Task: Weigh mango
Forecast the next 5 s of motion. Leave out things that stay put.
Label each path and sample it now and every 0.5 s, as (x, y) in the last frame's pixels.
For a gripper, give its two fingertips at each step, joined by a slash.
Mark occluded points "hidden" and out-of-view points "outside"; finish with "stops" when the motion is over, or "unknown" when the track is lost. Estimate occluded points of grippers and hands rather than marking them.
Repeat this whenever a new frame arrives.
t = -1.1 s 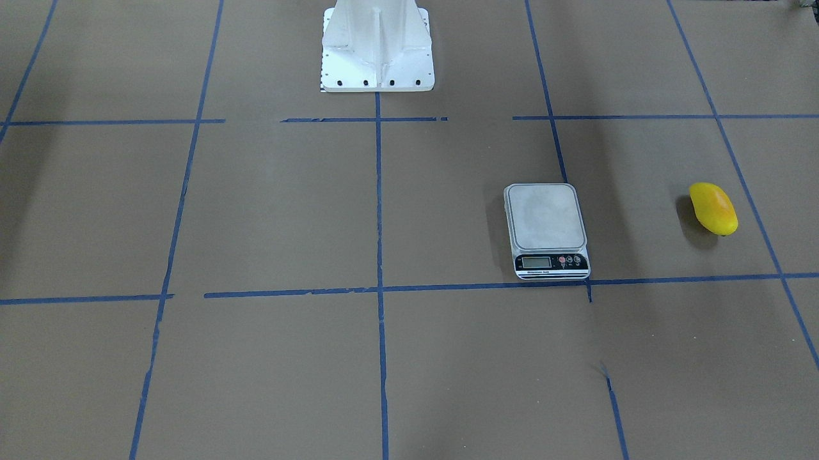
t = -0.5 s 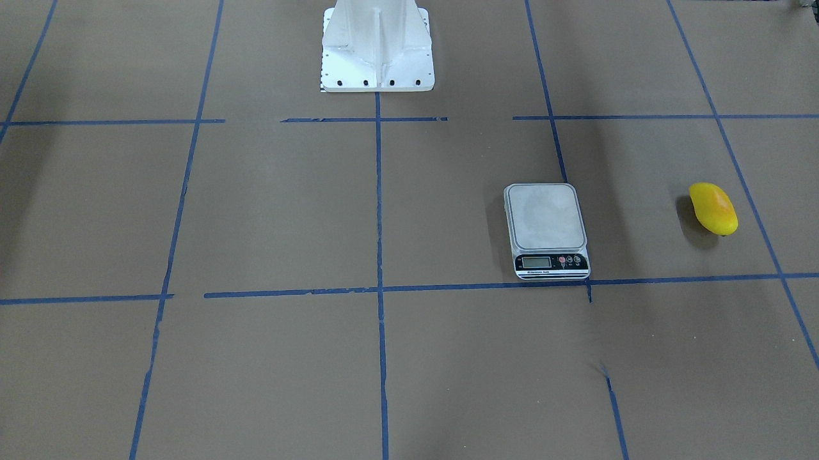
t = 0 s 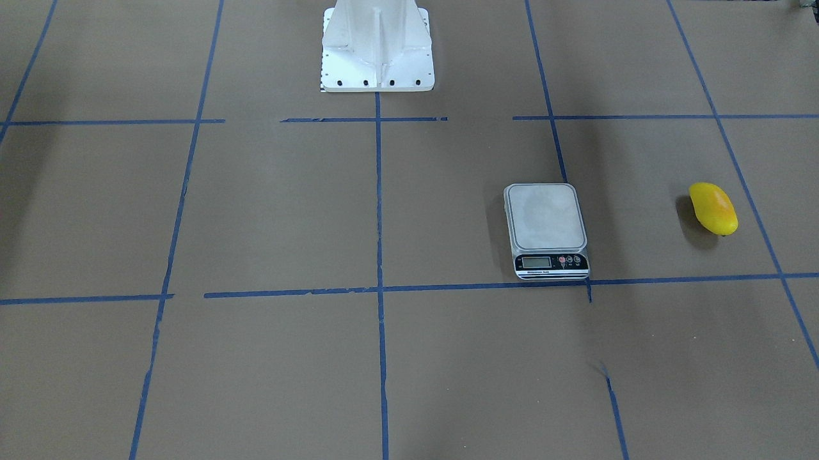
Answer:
yellow mango: (714, 208) (714, 208) (714, 208) (712, 206) (705, 197) (672, 197) (613, 205) (586, 213) (572, 223) stops
black robot gripper: outside (761, 188)/(806, 188) (731, 197)/(768, 196) (701, 204)/(732, 201) (691, 198)/(723, 193) (656, 200)/(689, 193) (597, 208)/(630, 200) (571, 215)/(603, 207) (558, 221)/(590, 215) outside outside

